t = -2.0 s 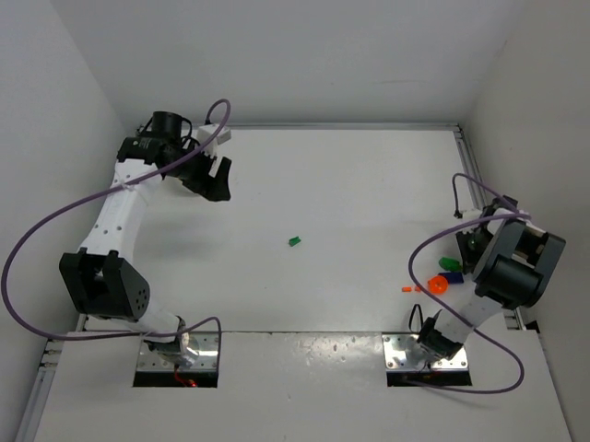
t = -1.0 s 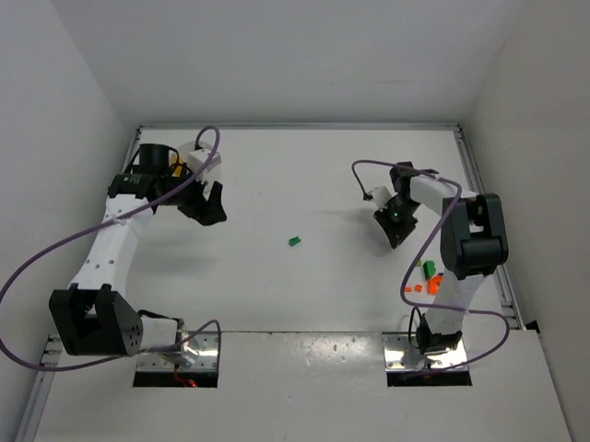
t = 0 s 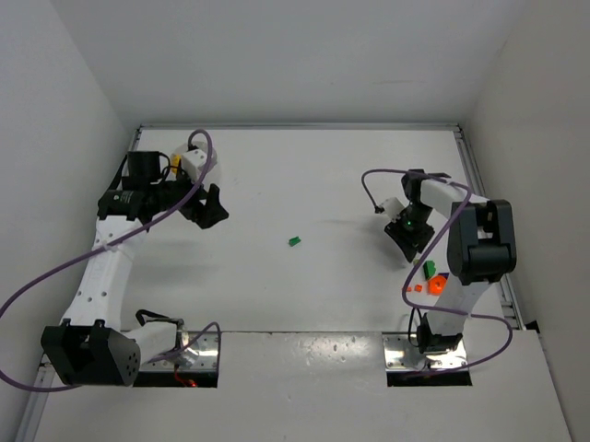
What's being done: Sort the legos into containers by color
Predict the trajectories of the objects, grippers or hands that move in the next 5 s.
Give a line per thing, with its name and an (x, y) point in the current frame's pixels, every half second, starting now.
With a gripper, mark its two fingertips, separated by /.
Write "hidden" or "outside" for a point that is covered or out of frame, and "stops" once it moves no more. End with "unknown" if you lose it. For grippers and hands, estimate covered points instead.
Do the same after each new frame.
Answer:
large green lego brick: (429, 269) (429, 269) (431, 269) (431, 276) (434, 280) (435, 282) (435, 282) (435, 282) (435, 282) hidden hidden
round orange piece: (438, 285) (438, 285) (438, 285) (441, 288) (472, 301) (484, 306) stops
robot's left gripper: (210, 196)/(228, 214) (212, 196)/(230, 214) (212, 197)/(230, 215) (213, 199)/(231, 216) (214, 201)/(231, 218) (214, 203)/(231, 220) (213, 202)/(231, 219) (213, 202)/(231, 219) (222, 213)/(238, 230) (256, 225)/(259, 248) (262, 221)/(270, 243)
robot's right gripper: (410, 261)/(419, 253) (415, 270)/(423, 260) (418, 272)/(425, 262) (424, 280)/(428, 273) (422, 276)/(424, 273) (413, 274)/(417, 268) (411, 275)/(417, 267) (412, 269)/(415, 266) (364, 229)/(366, 228) (308, 251)/(307, 250) (288, 254)/(288, 254)

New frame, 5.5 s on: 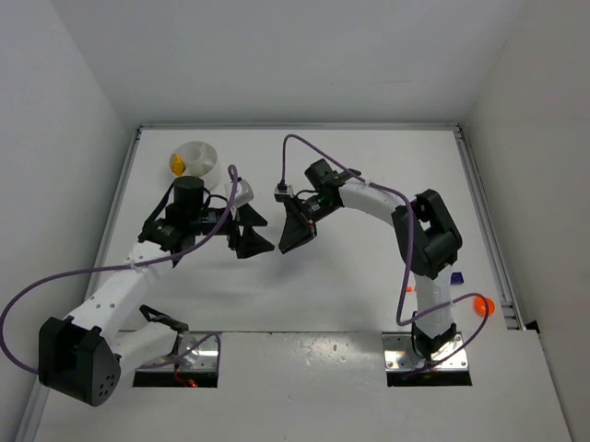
robot's left gripper: (268, 224)/(274, 247) (273, 236)/(277, 256) (272, 231)/(277, 250) (273, 231)/(278, 248) (275, 240)/(277, 246) (274, 234)/(276, 238) (241, 222)/(244, 225) (196, 182)/(201, 183) (190, 178)/(195, 178) (191, 174)/(197, 174) (189, 169)/(202, 169)
robot's right gripper: (280, 249)/(281, 251) (276, 241)/(276, 243) (276, 243)/(276, 245) (274, 245)/(275, 247) (273, 244)/(274, 246) (274, 237)/(276, 245) (322, 181)/(331, 184) (361, 208)/(377, 203) (374, 205)/(392, 199) (375, 211)/(399, 202) (382, 213)/(413, 202)

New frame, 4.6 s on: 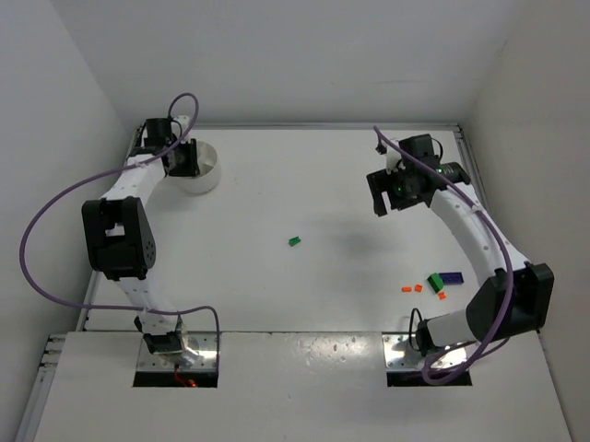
large green lego brick: (435, 282) (435, 282) (435, 282) (435, 282) (435, 282) (435, 282) (430, 281) (383, 212) (339, 221) (295, 229) (291, 231)
robot's left gripper: (189, 172)/(199, 172) (184, 164)/(207, 166) (177, 157)/(207, 168) (173, 177)/(203, 187) (168, 180)/(196, 187) (166, 180)/(194, 187) (167, 181)/(194, 188) (203, 197)/(219, 205) (253, 202)/(261, 217) (279, 212)/(283, 227) (288, 219)/(290, 232)
robot's right gripper: (376, 210)/(402, 201) (387, 214)/(417, 201) (409, 252)/(431, 228) (436, 290)/(457, 266) (431, 283)/(451, 267) (430, 284)/(443, 274) (429, 284)/(434, 280) (378, 211)/(382, 209) (314, 204)/(315, 202) (297, 227)/(296, 224) (292, 230)/(291, 226)

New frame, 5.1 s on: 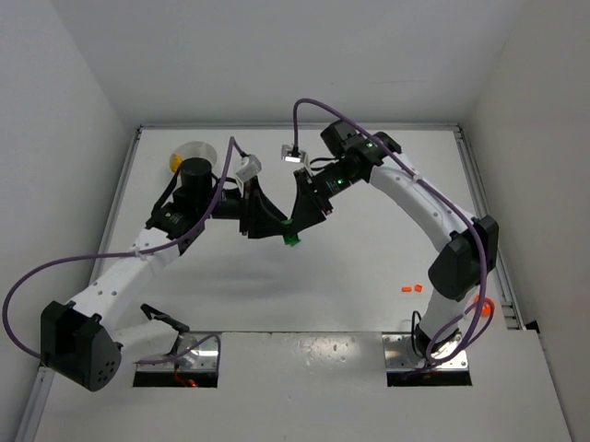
large green lego brick: (290, 231) (285, 225) (277, 214) hidden hidden hidden hidden (211, 161) hidden (211, 161) (211, 161)
robot's left gripper: (288, 220)/(290, 230) (284, 218)/(286, 223) (254, 184)/(259, 187) (210, 136)/(217, 135) (201, 137)/(208, 136) (202, 144)/(209, 143) (197, 144)/(214, 141) (185, 123)/(204, 123) (268, 213)/(280, 222) (284, 239)/(295, 249) (286, 235)/(298, 245)
robot's right gripper: (290, 231)/(289, 227) (289, 226)/(289, 221) (330, 199)/(344, 186) (362, 204)/(382, 192) (363, 196)/(384, 185) (361, 194)/(383, 183) (359, 201)/(378, 189) (330, 229)/(335, 216) (349, 223)/(362, 214) (387, 210)/(404, 207) (387, 210)/(405, 208)

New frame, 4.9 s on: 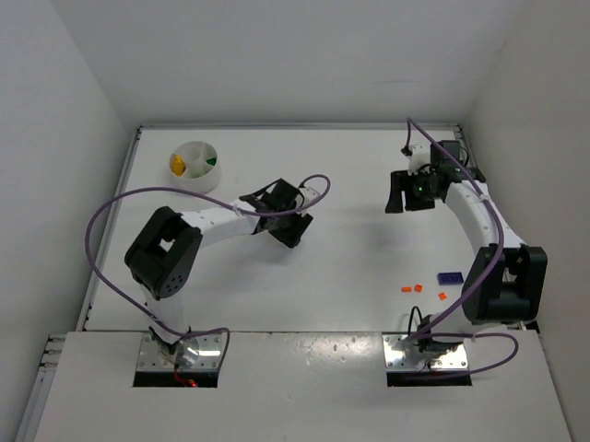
robot's left gripper: (286, 234)/(298, 243) (291, 238)/(298, 244) (292, 238)/(295, 241) (222, 121)/(226, 121) (216, 146)/(220, 147) (210, 147)/(214, 147) (204, 152)/(214, 152) (201, 128)/(223, 129) (241, 131)/(266, 145) (260, 169)/(280, 183) (258, 170)/(279, 184)
robot's right gripper: (387, 210)/(405, 208) (387, 210)/(404, 209) (386, 212)/(403, 211) (383, 216)/(400, 215) (383, 216)/(400, 215) (382, 217)/(398, 216) (382, 217)/(398, 216) (394, 217)/(412, 212) (410, 251)/(427, 243) (417, 279)/(423, 270) (425, 288)/(431, 280)

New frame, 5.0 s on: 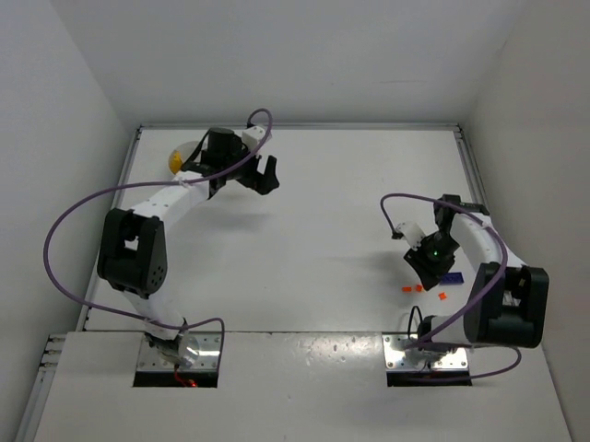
dark blue lego brick: (450, 278) (450, 278) (450, 278) (450, 278) hidden hidden (387, 207) (328, 186) (305, 180) hidden hidden
robot's left gripper: (258, 170)/(279, 184) (258, 173)/(279, 186) (251, 164)/(273, 172) (247, 162)/(270, 169) (244, 161)/(268, 168) (234, 157)/(259, 162) (238, 163)/(262, 165) (262, 168)/(279, 166) (280, 180)/(295, 177) (282, 179)/(293, 178) (287, 178)/(290, 177)
robot's right gripper: (425, 288)/(431, 280) (448, 269)/(466, 255) (456, 269)/(464, 248) (450, 287)/(453, 263) (453, 277)/(455, 255) (446, 267)/(447, 259) (390, 217)/(392, 209) (329, 193)/(331, 186) (302, 186)/(306, 179) (293, 189)/(297, 182) (290, 186)/(293, 178)

